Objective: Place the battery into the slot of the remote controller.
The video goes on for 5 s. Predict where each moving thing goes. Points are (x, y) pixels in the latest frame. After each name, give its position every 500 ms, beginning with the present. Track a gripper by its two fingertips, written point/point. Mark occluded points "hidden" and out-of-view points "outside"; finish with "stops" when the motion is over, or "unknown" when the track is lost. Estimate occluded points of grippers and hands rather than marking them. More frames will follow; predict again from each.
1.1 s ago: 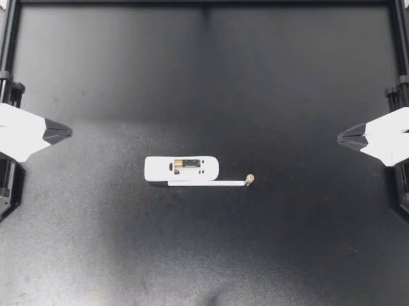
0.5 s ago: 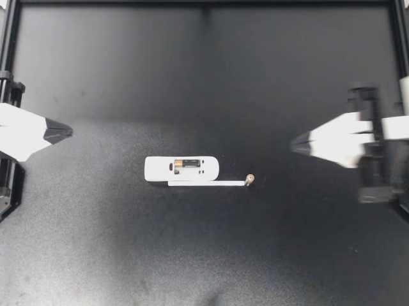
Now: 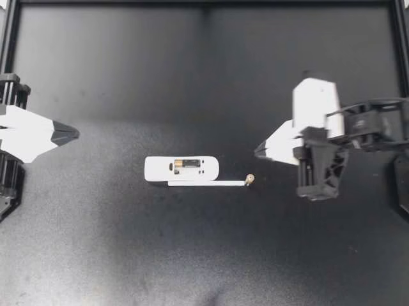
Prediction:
black and copper battery: (249, 180) (249, 180) (249, 180) (249, 180) (249, 180) (249, 180) (232, 175) (209, 166) (199, 164) (193, 166) (190, 168)
robot's left gripper: (64, 131)/(64, 131) (64, 131)/(64, 131) (66, 132)/(66, 132) (66, 132)/(66, 132) (66, 132)/(66, 132) (66, 133)/(66, 133) (100, 141)/(100, 141) (134, 153)/(134, 153) (149, 161)/(149, 161) (149, 165)/(149, 165) (152, 166)/(152, 166)
robot's right gripper: (265, 154)/(265, 154) (259, 181)/(261, 148) (256, 189)/(258, 158) (253, 191)/(255, 162) (254, 191)/(255, 165) (253, 186)/(254, 175) (243, 181)/(244, 172) (218, 167)/(219, 157) (209, 169)/(210, 160) (204, 171)/(205, 162) (204, 172)/(205, 163)

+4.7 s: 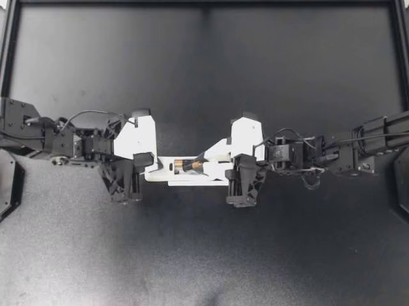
robot's left gripper: (151, 166)/(151, 166) (152, 166)/(152, 166) (152, 166)/(152, 166) (151, 166)/(151, 166) (151, 166)/(151, 166) (150, 166)/(150, 166) (150, 166)/(150, 166) (150, 166)/(150, 166) (150, 166)/(150, 166) (168, 159)/(168, 159) (185, 168)/(185, 168)
robot's right gripper: (204, 172)/(205, 162) (203, 174)/(204, 165) (202, 177)/(203, 168) (199, 185)/(201, 162) (198, 173)/(207, 157) (214, 168)/(216, 168) (211, 170)/(212, 171) (207, 172)/(208, 172) (205, 173)/(207, 173) (223, 169)/(224, 167) (239, 164)/(239, 163)

